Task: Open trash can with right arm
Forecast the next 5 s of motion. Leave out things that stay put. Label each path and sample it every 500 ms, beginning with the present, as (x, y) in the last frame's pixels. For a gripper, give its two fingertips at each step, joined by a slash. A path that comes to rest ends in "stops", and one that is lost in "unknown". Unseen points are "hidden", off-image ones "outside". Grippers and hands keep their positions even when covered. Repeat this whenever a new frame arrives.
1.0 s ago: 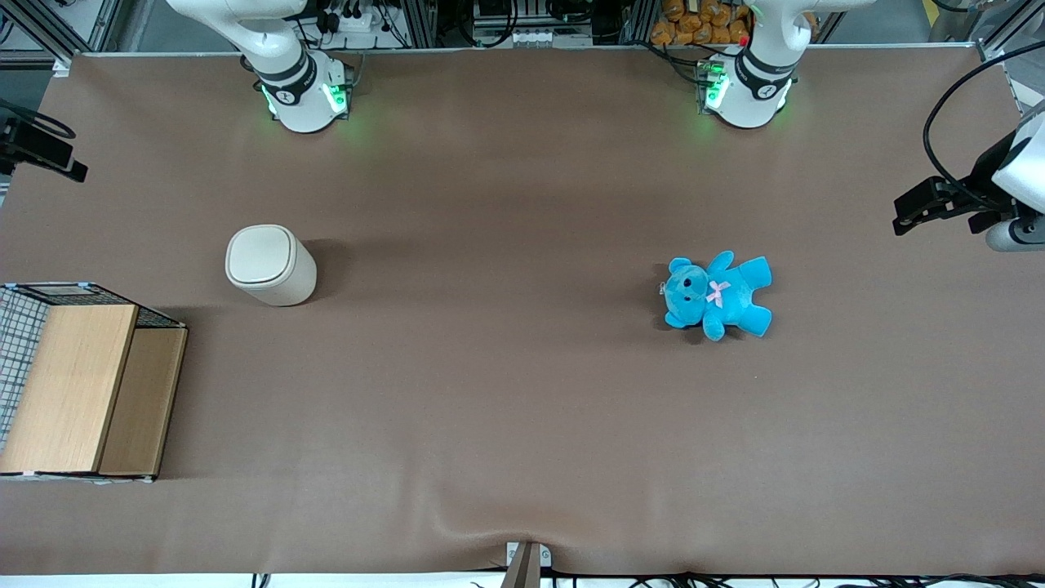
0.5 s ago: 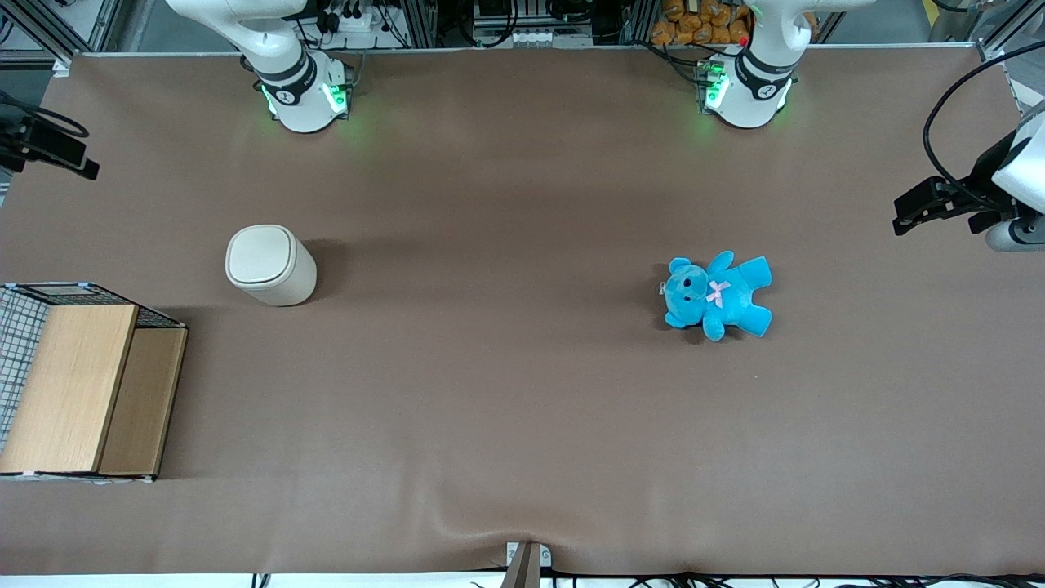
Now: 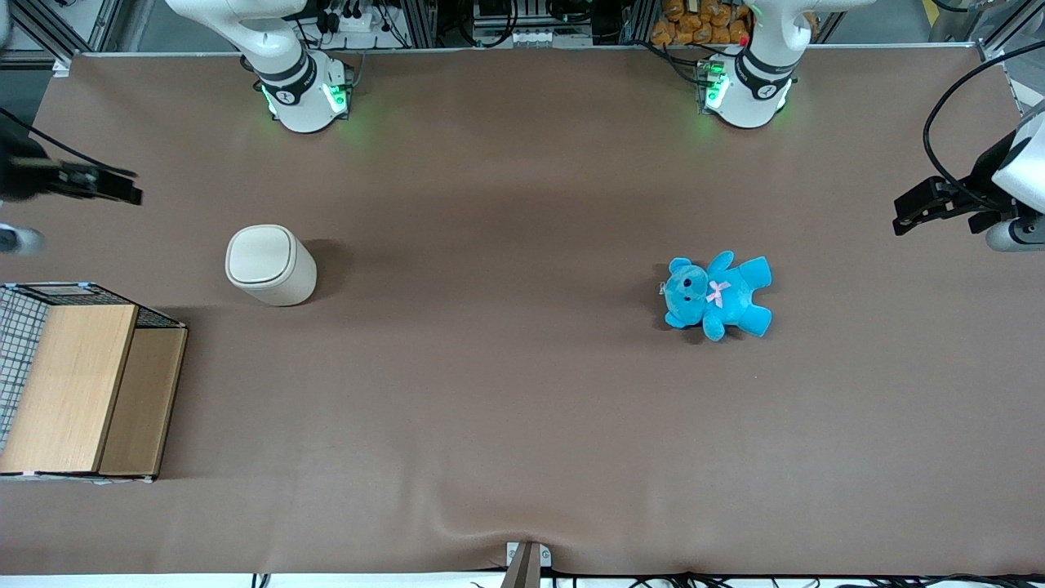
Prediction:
gripper: (86, 192)/(140, 197) (190, 223)/(197, 224) (233, 231)/(235, 231) (250, 246)/(253, 246) (252, 248)/(255, 249) (234, 247)/(240, 247) (146, 235)/(188, 238) (73, 202)/(134, 203) (41, 182)/(105, 188) stops

